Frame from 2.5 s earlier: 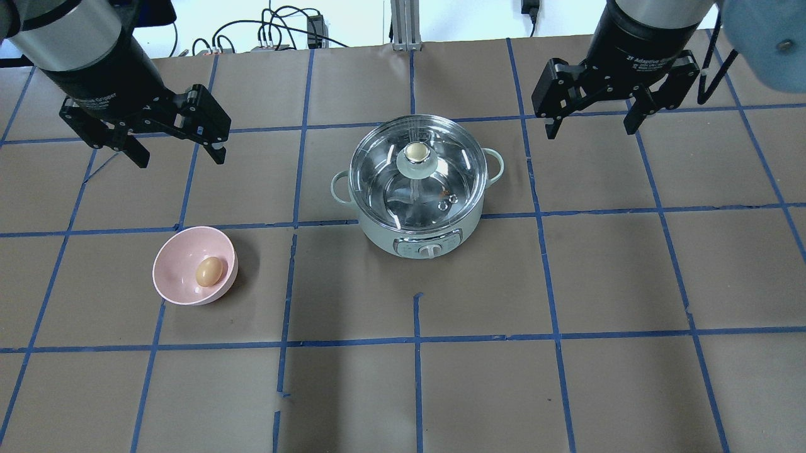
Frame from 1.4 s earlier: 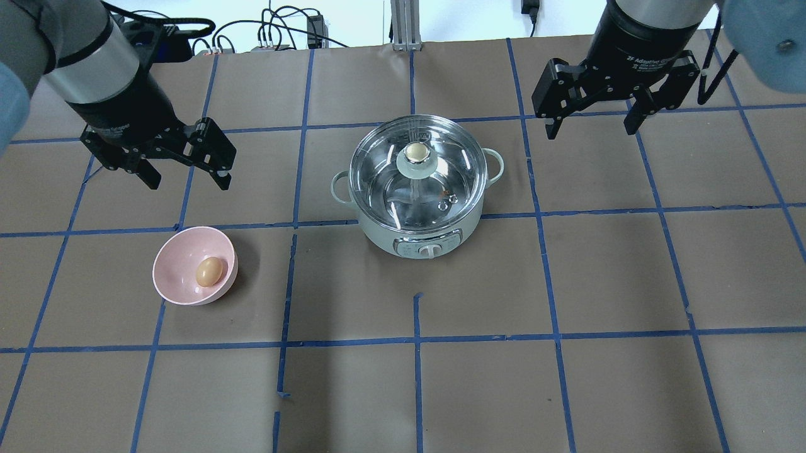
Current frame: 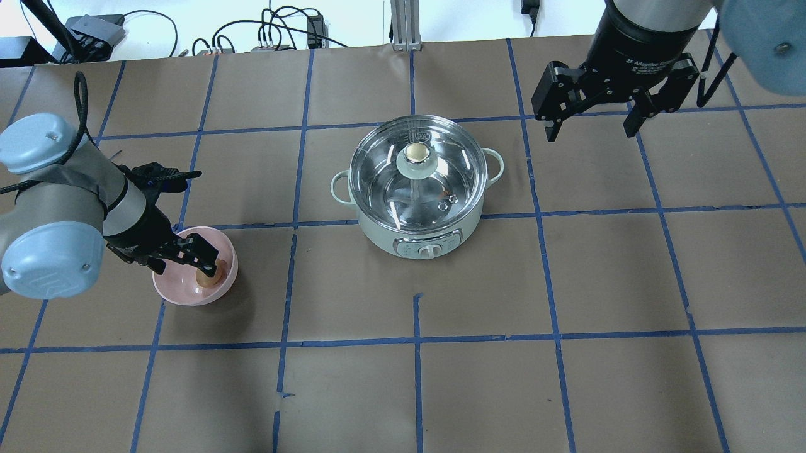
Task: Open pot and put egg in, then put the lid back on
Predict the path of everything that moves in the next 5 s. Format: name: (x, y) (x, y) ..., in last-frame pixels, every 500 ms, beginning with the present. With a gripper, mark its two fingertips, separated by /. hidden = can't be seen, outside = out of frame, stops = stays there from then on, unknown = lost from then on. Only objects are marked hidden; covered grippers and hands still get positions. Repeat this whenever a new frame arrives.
glass pot lid: (418, 172) (418, 172) (418, 172) (418, 172) (418, 172) (418, 172) (418, 172) (418, 172) (419, 172) (428, 167) (475, 145)
robot's left gripper: (166, 270)/(213, 272) (173, 274)/(218, 275) (176, 275)/(220, 276) (179, 274)/(223, 275) (181, 271)/(224, 273) (183, 272)/(225, 273) (186, 273)/(227, 274) (189, 273)/(227, 274) (197, 273)/(219, 274) (197, 271)/(218, 272) (195, 267)/(216, 267)
robot's right gripper: (552, 137)/(624, 133) (553, 133)/(626, 129) (493, 141)/(557, 133) (435, 99)/(485, 93) (399, 123)/(447, 117) (388, 150)/(437, 147) (394, 154)/(438, 151) (401, 163)/(439, 159) (405, 165)/(437, 162) (409, 158)/(437, 156) (460, 129)/(493, 127)

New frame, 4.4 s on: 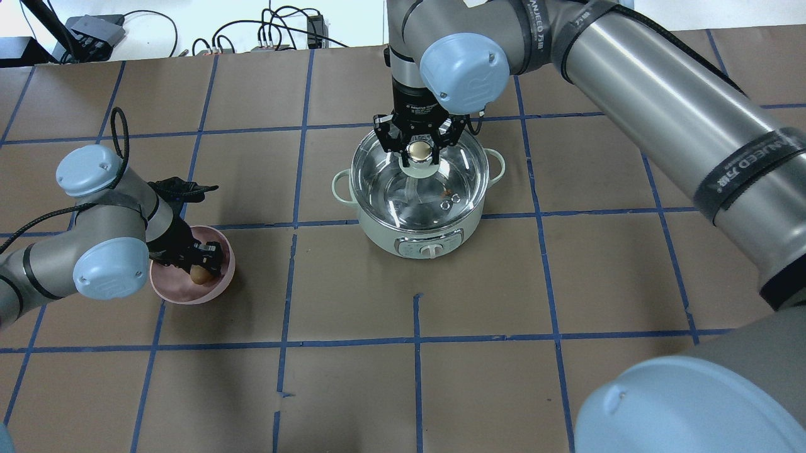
brown egg: (201, 271) (200, 268) (195, 252) (204, 215) (276, 170) (347, 143) (379, 150) (393, 160) (390, 175) (382, 182) (382, 182)
glass pot lid: (419, 172) (452, 151) (568, 126) (597, 148) (608, 154) (617, 156) (619, 159) (620, 161) stops
robot's left gripper: (197, 271)/(218, 272) (196, 269)/(217, 270) (190, 253)/(212, 254) (195, 219)/(219, 219) (256, 169)/(281, 166) (343, 140)/(368, 136) (377, 149)/(401, 146) (385, 161)/(408, 160) (381, 174)/(405, 175) (364, 157)/(407, 158) (285, 143)/(340, 142)
robot's right gripper: (408, 163)/(435, 161) (434, 138)/(465, 137) (554, 109)/(593, 109) (587, 129)/(627, 126) (595, 138)/(634, 133) (608, 140)/(647, 132) (609, 141)/(648, 133) (609, 143)/(647, 135) stops

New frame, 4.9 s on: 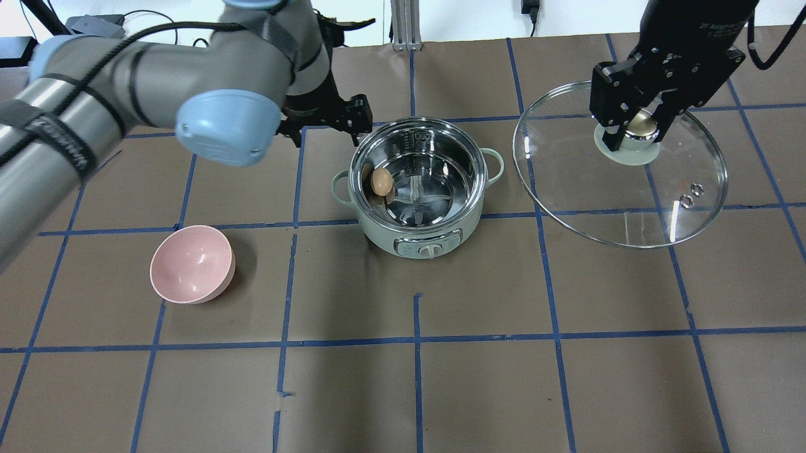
glass pot lid: (621, 165) (621, 166) (621, 167) (603, 161) (579, 153) (556, 145) (448, 156) (423, 168) (419, 171) stops
robot's left gripper: (302, 143)/(355, 142) (201, 158)/(268, 152) (166, 153)/(237, 146) (154, 159)/(225, 151) (147, 156)/(216, 154) stops
robot's right gripper: (610, 148)/(649, 140) (610, 149)/(649, 141) (610, 150)/(649, 142) (610, 152)/(648, 144) (609, 152)/(646, 144) (523, 133)/(555, 122) (430, 146)/(458, 139) (409, 160)/(436, 153) (406, 162)/(432, 155) (407, 166)/(433, 159) (407, 169)/(436, 160)

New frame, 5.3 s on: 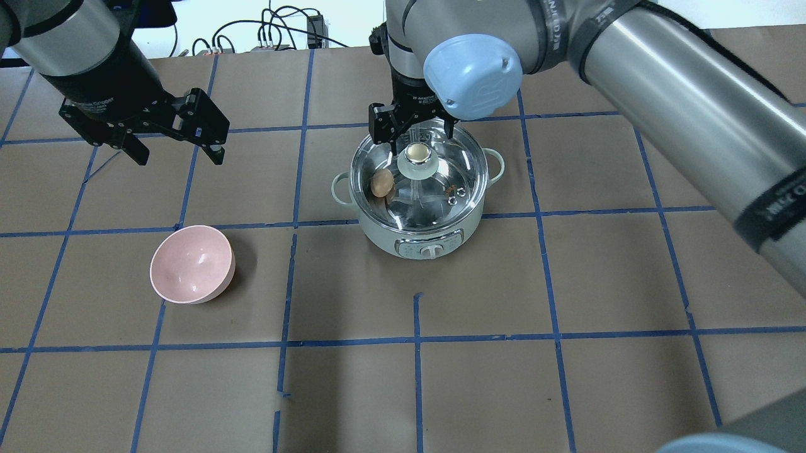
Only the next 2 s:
robot's right gripper: (397, 153)/(447, 138) (429, 131)/(492, 115) (480, 137)/(548, 125) (542, 96)/(615, 92) (549, 101)/(623, 98)

